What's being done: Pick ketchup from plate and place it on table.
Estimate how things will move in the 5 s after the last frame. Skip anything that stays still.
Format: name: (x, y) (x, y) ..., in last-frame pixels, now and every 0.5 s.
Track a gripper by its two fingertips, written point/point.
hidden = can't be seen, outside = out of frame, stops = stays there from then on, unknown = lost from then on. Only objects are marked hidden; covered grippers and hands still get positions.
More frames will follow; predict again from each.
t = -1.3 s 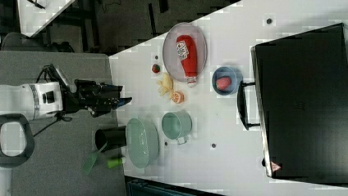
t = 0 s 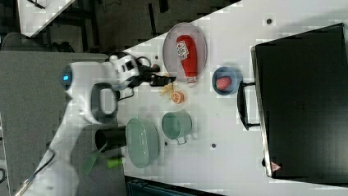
red ketchup bottle: (188, 58) (188, 58) (188, 58) (188, 58) (187, 58) (186, 59) (165, 64) (148, 72) (174, 90) (199, 107) (207, 114)
black robot gripper: (176, 79)/(160, 69) (185, 69)/(169, 65) (192, 62)/(175, 62) (197, 58)/(180, 59) (196, 59)/(181, 59) (195, 60)/(181, 60) (176, 64)/(161, 66) (158, 73)/(143, 74) (181, 92)/(167, 90) (203, 110)/(191, 106) (206, 114)/(192, 106)

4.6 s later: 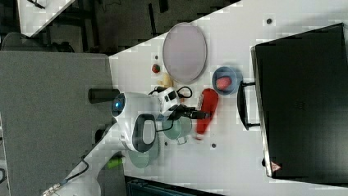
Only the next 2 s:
black robot gripper: (209, 115)/(198, 111) (205, 114)/(190, 105) (181, 116)/(167, 110) (150, 119)/(139, 119) (129, 122)/(120, 125)

